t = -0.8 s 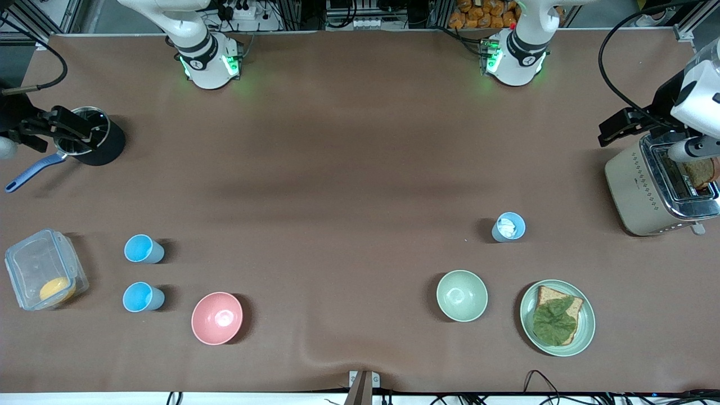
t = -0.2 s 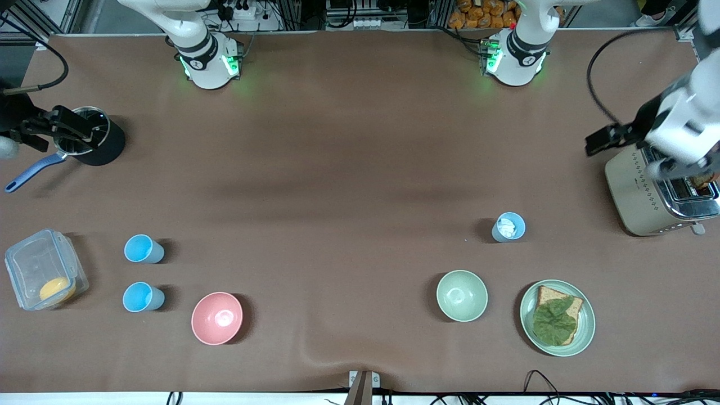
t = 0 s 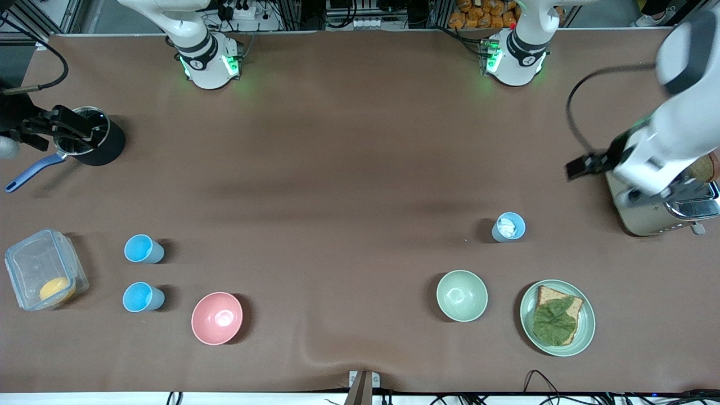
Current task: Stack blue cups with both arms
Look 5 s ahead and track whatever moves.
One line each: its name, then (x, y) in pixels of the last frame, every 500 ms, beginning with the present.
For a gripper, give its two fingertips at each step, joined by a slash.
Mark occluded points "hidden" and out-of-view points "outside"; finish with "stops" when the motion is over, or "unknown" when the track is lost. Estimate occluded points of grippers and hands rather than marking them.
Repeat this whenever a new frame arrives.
light blue cup with white contents: (509, 227) (509, 227) (508, 227) (501, 223) (473, 215) (407, 196) (360, 184) (353, 187) stops
blue cup: (144, 249) (144, 249) (144, 249) (144, 249) (144, 249) (144, 249) (144, 249) (144, 249) (145, 248) (200, 229) (261, 208)
robot's left gripper: (571, 176)/(613, 169) (522, 216)/(555, 212) (508, 219)/(536, 216) (512, 222)/(523, 220) (488, 219)/(489, 219) (410, 192)/(411, 191) (369, 181)/(370, 180) (362, 185)/(370, 179) (360, 183)/(385, 164) (448, 183)/(479, 163) (530, 204)/(568, 190)
robot's right gripper: (49, 147)/(95, 145) (64, 150)/(107, 149) (71, 160)/(112, 159) (78, 183)/(116, 183) (99, 225)/(136, 225) (109, 237)/(144, 237) (97, 250)/(129, 251) (121, 251)/(145, 251) (136, 250)/(137, 250) (146, 242)/(147, 242) (211, 218)/(212, 218)

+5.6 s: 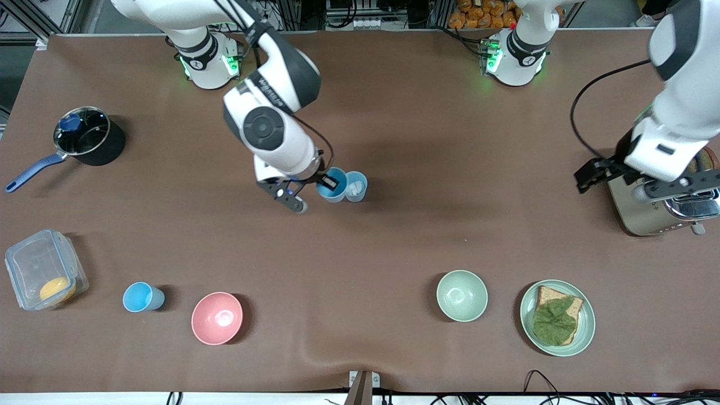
blue cup: (332, 185) (341, 183) (350, 182) stops
robot's left gripper: (582, 190)/(625, 181) (609, 167)/(656, 158) (617, 159)/(664, 152) (612, 156)/(659, 148) stops
robot's right gripper: (323, 180)/(325, 180) (344, 181)/(345, 181) (343, 175)/(344, 176) (348, 170)/(349, 171) (343, 169)/(347, 173) (295, 162)/(319, 183) (187, 181)/(221, 192) (169, 181)/(201, 183) (108, 177)/(145, 171) (74, 157)/(115, 151) (52, 136)/(98, 135)

